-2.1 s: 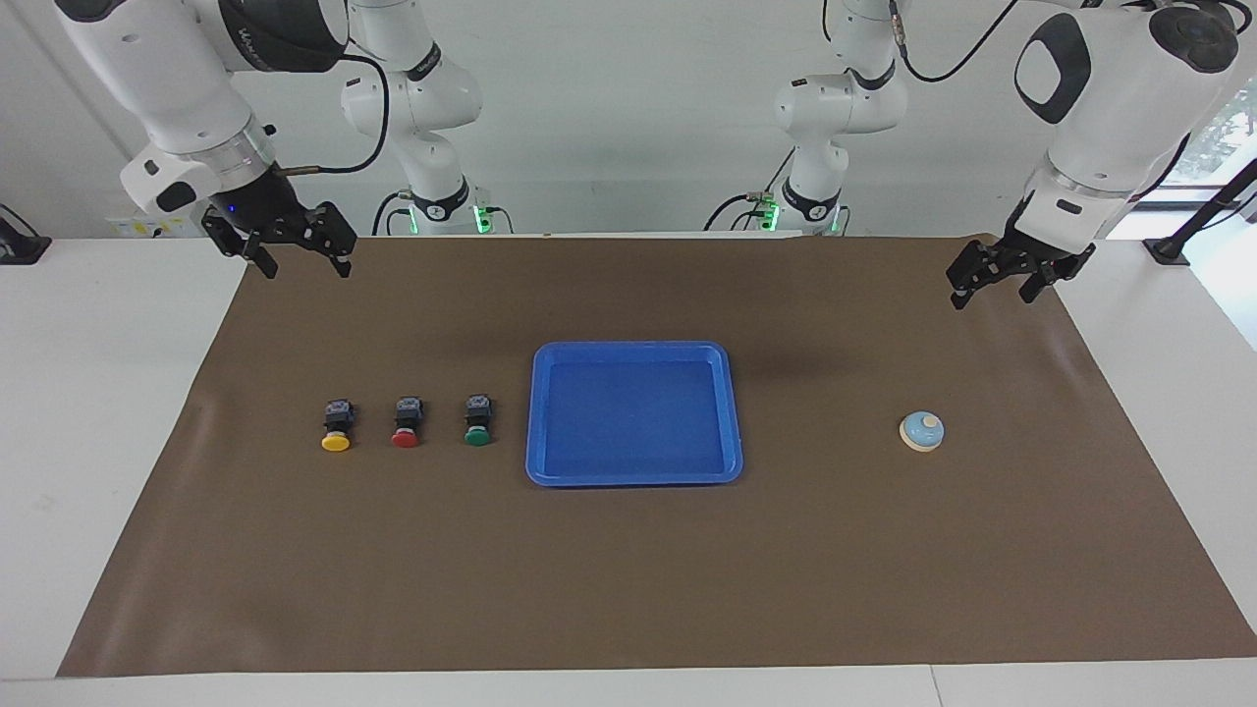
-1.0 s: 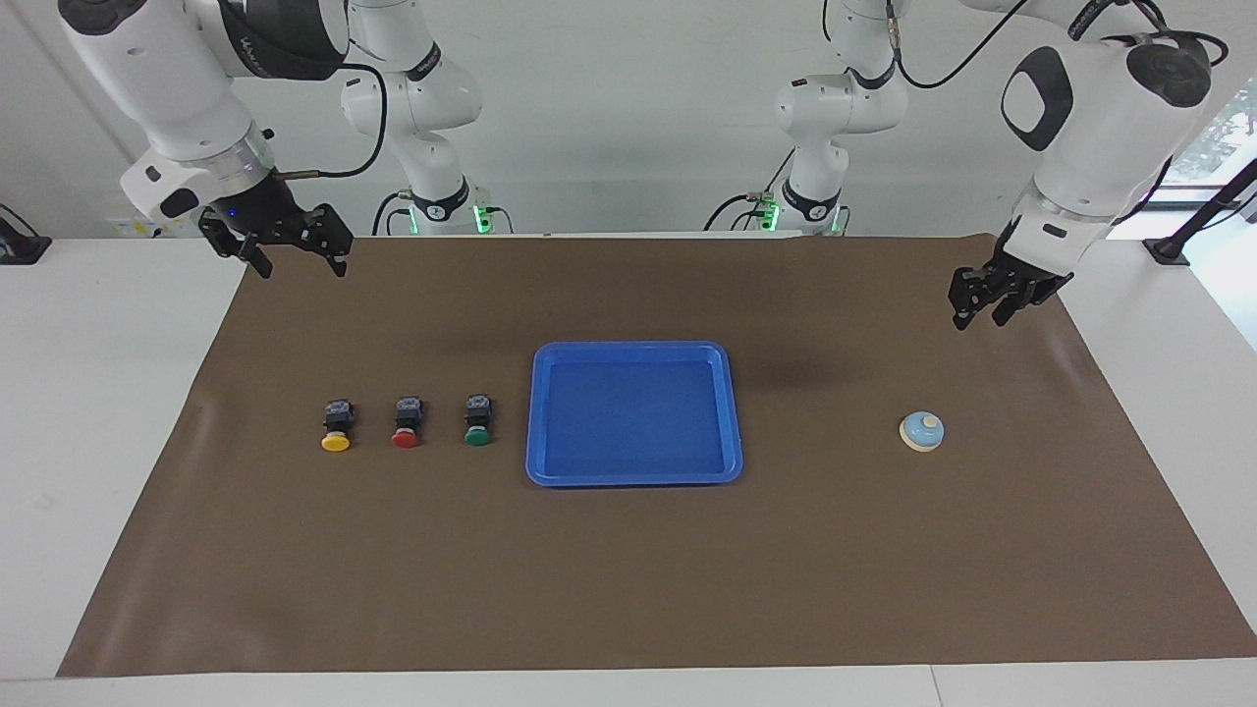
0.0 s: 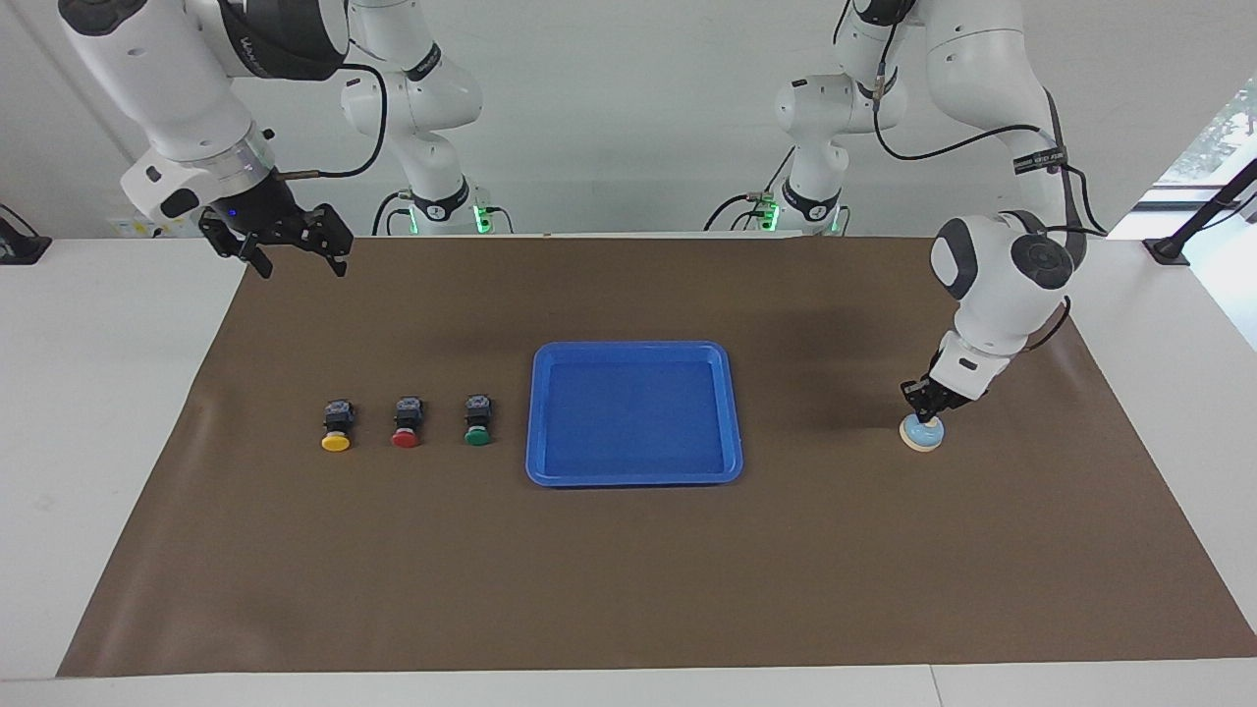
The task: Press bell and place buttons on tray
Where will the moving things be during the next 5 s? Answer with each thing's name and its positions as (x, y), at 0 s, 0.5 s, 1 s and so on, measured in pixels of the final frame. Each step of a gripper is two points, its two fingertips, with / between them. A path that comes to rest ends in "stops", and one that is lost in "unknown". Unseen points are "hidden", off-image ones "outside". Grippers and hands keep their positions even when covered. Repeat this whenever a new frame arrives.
yellow push button: (338, 424) (338, 424) (338, 424) (338, 424) (338, 424) (338, 424) (338, 424) (339, 425) (349, 424) (409, 404) (561, 367)
robot's left gripper: (929, 416)/(930, 416) (926, 417)/(928, 416) (948, 389)/(990, 384) (954, 323)/(1015, 316) (942, 306)/(1003, 300) stops
robot's right gripper: (269, 271)/(338, 270) (269, 271)/(338, 270) (270, 271)/(339, 271) (282, 321)/(347, 320) (276, 399)/(339, 397) (306, 404)/(364, 396) (309, 413)/(365, 404) (313, 421)/(365, 413) (329, 422)/(352, 419) (400, 394)/(424, 393) (562, 354)/(586, 355)

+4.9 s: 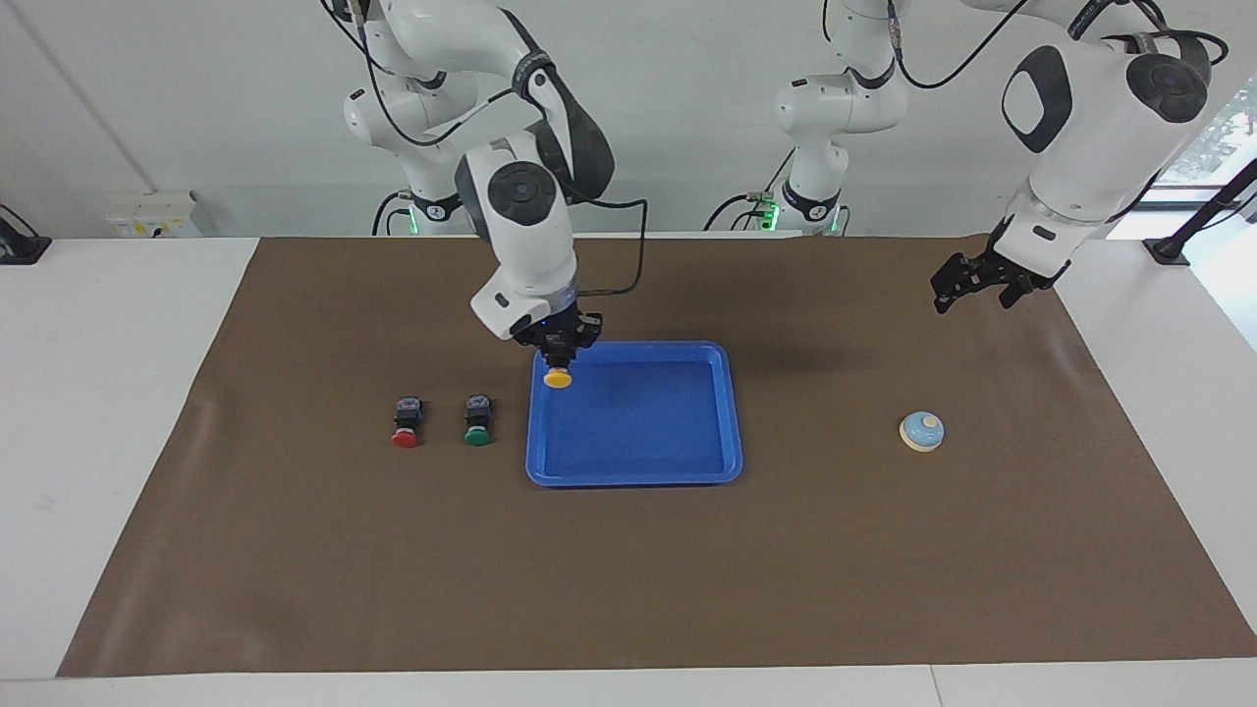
yellow push button: (558, 363) (578, 384) (575, 394) stops
red push button: (407, 422) (407, 422) (407, 422) (407, 422) (407, 422) (407, 422) (407, 422) (407, 422) (426, 413) (551, 382) (617, 397)
robot's left gripper: (947, 306)/(1007, 299) (945, 305)/(1006, 299) (950, 282)/(1014, 276) stops
robot's right gripper: (544, 355)/(569, 356) (571, 378)/(594, 380) (566, 386)/(589, 388) (550, 385)/(595, 390) (433, 397)/(488, 400) (371, 407)/(425, 407) (376, 414)/(430, 411) (394, 417)/(424, 415) (406, 407)/(430, 405) (541, 375)/(566, 374) (607, 392)/(631, 392)

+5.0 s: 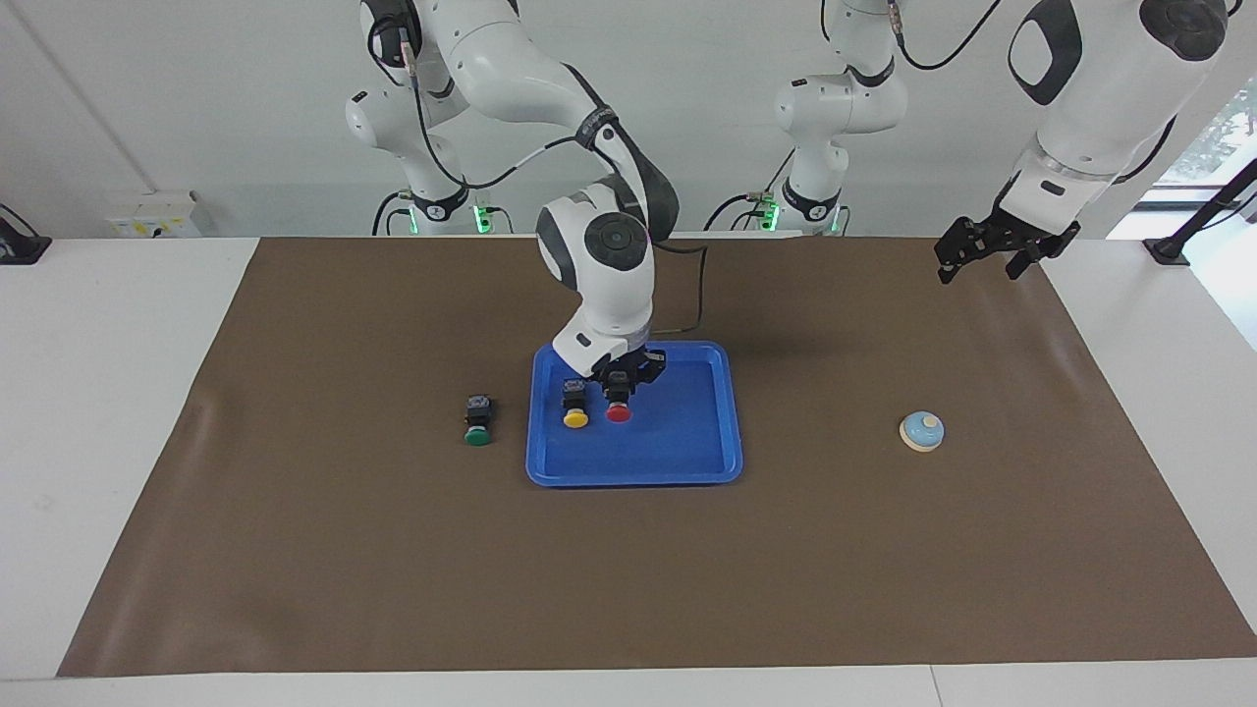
green push button: (477, 420) (477, 420) (477, 420) (477, 420) (477, 420) (476, 421) (472, 422) (548, 394) (656, 386) (668, 392) (668, 401)
robot's right gripper: (607, 391)/(631, 391) (607, 396)/(642, 398) (532, 394)/(588, 397) (444, 407)/(500, 404) (444, 414)/(498, 411) (446, 414)/(497, 411) (463, 418)/(485, 416) (539, 391)/(563, 390) (655, 377)/(679, 378) (657, 388)/(681, 388) (614, 368)/(670, 372)

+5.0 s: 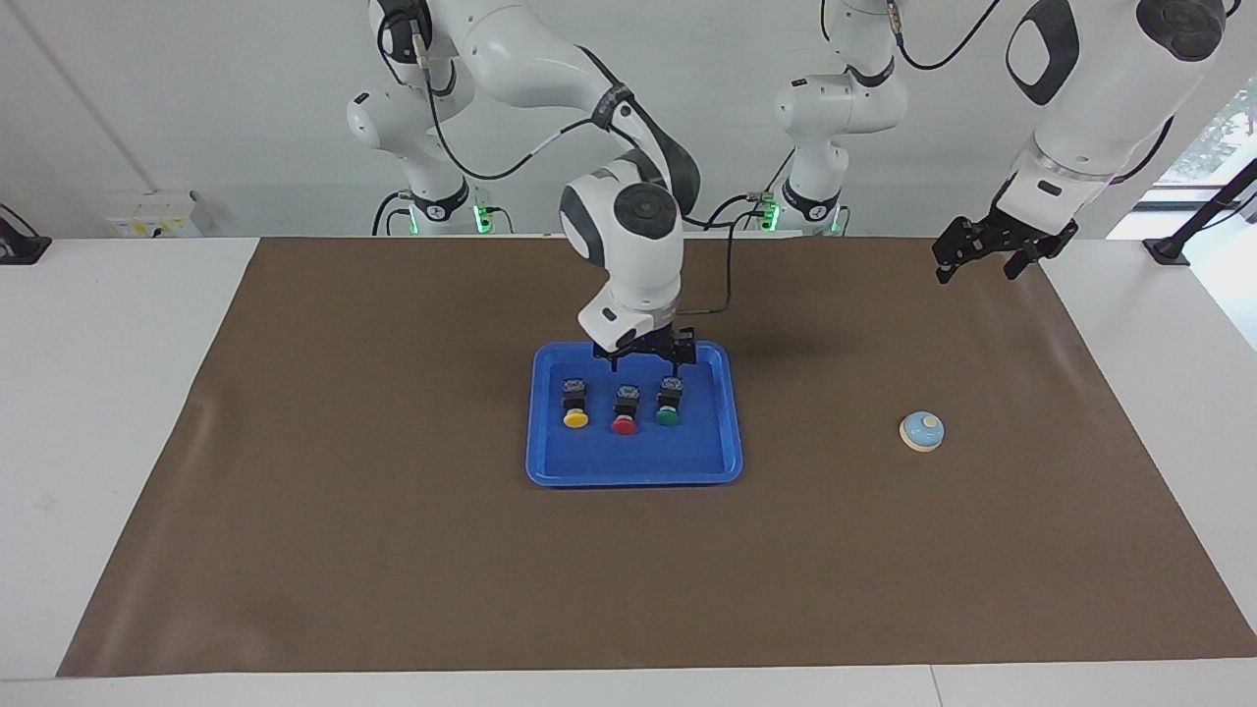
robot's left gripper: (949, 276)/(1012, 270) (955, 311)/(983, 308) (957, 389)/(958, 389) (946, 409)/(947, 408) (931, 413)/(932, 413) (929, 409)/(941, 407) (940, 330)/(999, 321) (942, 272)/(1003, 263) (945, 272)/(1005, 263) (958, 274)/(1018, 263) (963, 269)/(1024, 259)
robot's right gripper: (617, 369)/(673, 373) (438, 311)/(503, 313) (268, 272)/(337, 268) (291, 282)/(357, 277) (276, 278)/(344, 274) (266, 277)/(334, 274) (250, 273)/(316, 272) (245, 271)/(314, 272) (271, 274)/(341, 271) stops

